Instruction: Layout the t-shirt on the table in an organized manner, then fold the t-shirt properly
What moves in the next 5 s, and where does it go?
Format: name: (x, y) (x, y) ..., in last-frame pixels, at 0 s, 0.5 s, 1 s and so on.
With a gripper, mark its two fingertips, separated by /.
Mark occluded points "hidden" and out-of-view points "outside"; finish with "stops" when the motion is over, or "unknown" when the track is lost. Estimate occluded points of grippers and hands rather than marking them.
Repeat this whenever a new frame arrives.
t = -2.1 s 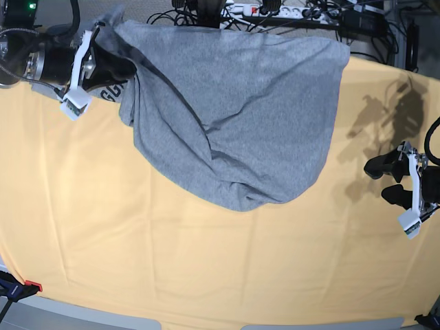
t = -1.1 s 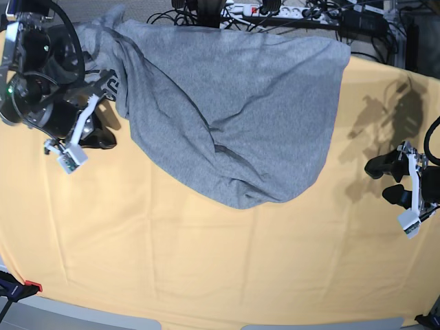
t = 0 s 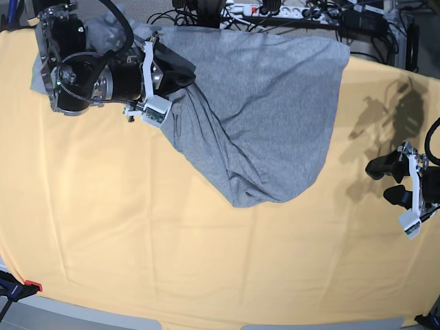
grey t-shirt: (220, 96) (219, 96) (219, 96) (219, 96) (219, 96) (219, 97) (218, 98) (217, 98) (215, 99) (211, 101) (208, 102)
robot's right gripper: (194, 79)/(194, 80) (130, 129)/(117, 145) (138, 75)/(123, 97) (144, 71)/(131, 90) (139, 81)/(137, 83) (155, 68)/(150, 76) (131, 117)/(130, 118) (141, 84)/(129, 102) (132, 106)/(122, 118) (130, 97)/(121, 107) (121, 152)/(120, 153)

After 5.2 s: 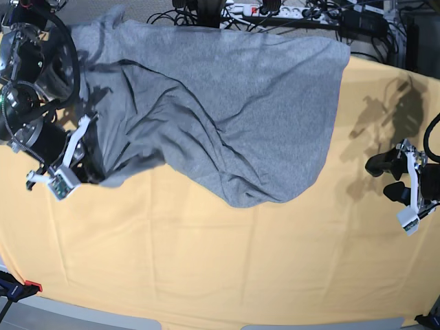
grey t-shirt: (206, 103) (196, 111) (191, 114) (190, 114) (190, 114) (190, 114) (189, 115) (188, 115) (186, 116) (183, 118) (177, 119)
robot's left gripper: (385, 192)/(368, 170) (385, 192)/(368, 170) (386, 192)/(368, 170) (385, 192)/(368, 170) (385, 191)/(368, 169) (385, 191)/(368, 169) (385, 191)/(368, 169) (385, 191)/(368, 169) (385, 191)/(368, 169) (389, 195)/(371, 174) (403, 217)/(379, 204)
robot's right gripper: (107, 179)/(106, 180) (60, 201)/(59, 201) (31, 190)/(30, 190) (36, 182)/(11, 188) (69, 210)/(50, 214) (83, 194)/(72, 191) (102, 196)/(90, 194) (103, 190)/(102, 190) (73, 222)/(72, 222) (53, 239)/(52, 239) (41, 252)/(39, 252)

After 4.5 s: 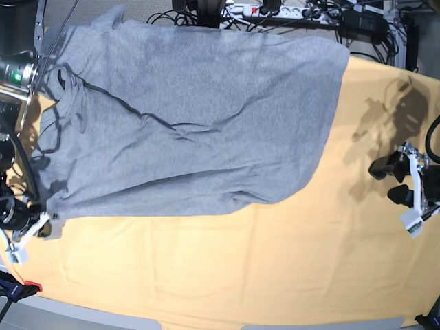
grey t-shirt: (183, 118) (177, 119) (175, 119) (174, 118) (173, 118) (175, 136) (179, 132) (179, 128) (175, 124) (163, 109) (157, 104)
robot's left gripper: (389, 195)/(371, 174) (403, 217)/(379, 204) (355, 211)/(330, 206) (305, 206)/(282, 205) (263, 192)/(253, 191) (300, 239)/(299, 239) (301, 217)/(300, 217) (291, 193)/(291, 193) (268, 176)/(267, 174) (261, 91)/(260, 89) (266, 113)/(258, 87)
robot's right gripper: (53, 239)/(52, 239) (41, 252)/(39, 252) (28, 245)/(27, 245) (21, 244)/(20, 244) (23, 245)/(22, 245) (38, 249)/(36, 249) (60, 221)/(59, 221) (62, 195)/(61, 196) (57, 176)/(56, 176) (53, 167)/(52, 167) (27, 194)/(26, 194)

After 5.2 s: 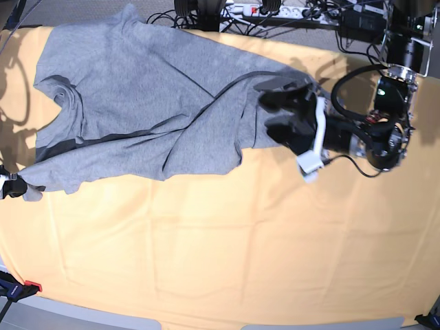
grey t-shirt: (157, 104) (157, 104) (157, 104) (157, 104) (163, 114) (177, 131) (178, 138) (178, 132) (181, 144) (184, 155) (184, 145)
robot's left gripper: (271, 132)/(263, 105) (280, 172)/(260, 158) (249, 169)/(230, 163) (220, 165)/(219, 164) (215, 210)/(214, 209) (298, 240)/(297, 239) (325, 242)/(324, 241) (305, 207)/(304, 206) (306, 225)/(304, 224) (330, 272)/(329, 271) (325, 236)/(324, 235)
robot's right gripper: (28, 194)/(27, 194) (24, 190)/(23, 190) (21, 191)/(20, 191) (19, 191)/(18, 192) (20, 195)/(19, 196) (53, 210)/(52, 211) (64, 247)/(63, 247) (69, 230)/(67, 231) (73, 224)/(72, 224) (72, 257)/(70, 257) (85, 227)/(84, 227)

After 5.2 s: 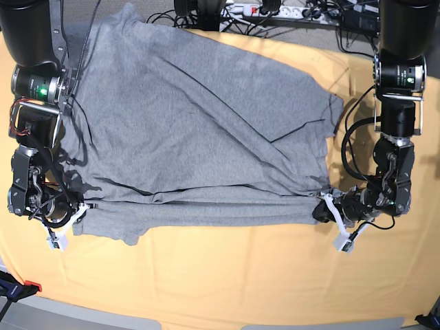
grey t-shirt: (184, 135) (184, 145) stops
robot's left gripper: (323, 218)/(322, 217) (327, 257)/(325, 257) (346, 272)/(319, 267) (334, 237)/(321, 230) (342, 223)/(330, 216) (359, 225)/(346, 217) (375, 237)/(363, 232) (377, 237)/(364, 232) (373, 221)/(360, 216) stops
robot's right gripper: (88, 216)/(87, 216) (88, 246)/(87, 246) (85, 266)/(63, 263) (81, 240)/(70, 242) (79, 170)/(67, 183) (52, 117)/(40, 124) (55, 97)/(38, 103) (46, 111)/(43, 112) (53, 110)/(39, 113) (62, 109)/(50, 113) (66, 107)/(53, 114)

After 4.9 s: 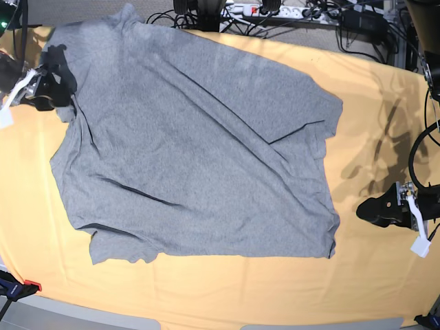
robot's left gripper: (373, 222)/(360, 216) (373, 221)/(360, 216) (372, 221)/(360, 215) (373, 221)/(360, 215) (376, 221)/(363, 216) (411, 231)/(401, 232) (393, 166)/(382, 167) (365, 129)/(350, 113) (337, 104)/(323, 90) (321, 99)/(319, 97) (331, 103)/(331, 102)
robot's right gripper: (66, 105)/(53, 112) (81, 104)/(65, 111) (74, 109)/(59, 114) (68, 114)/(62, 116) (46, 124)/(43, 124) (20, 123)/(17, 122) (22, 144)/(4, 142) outside outside outside (1, 87)/outside

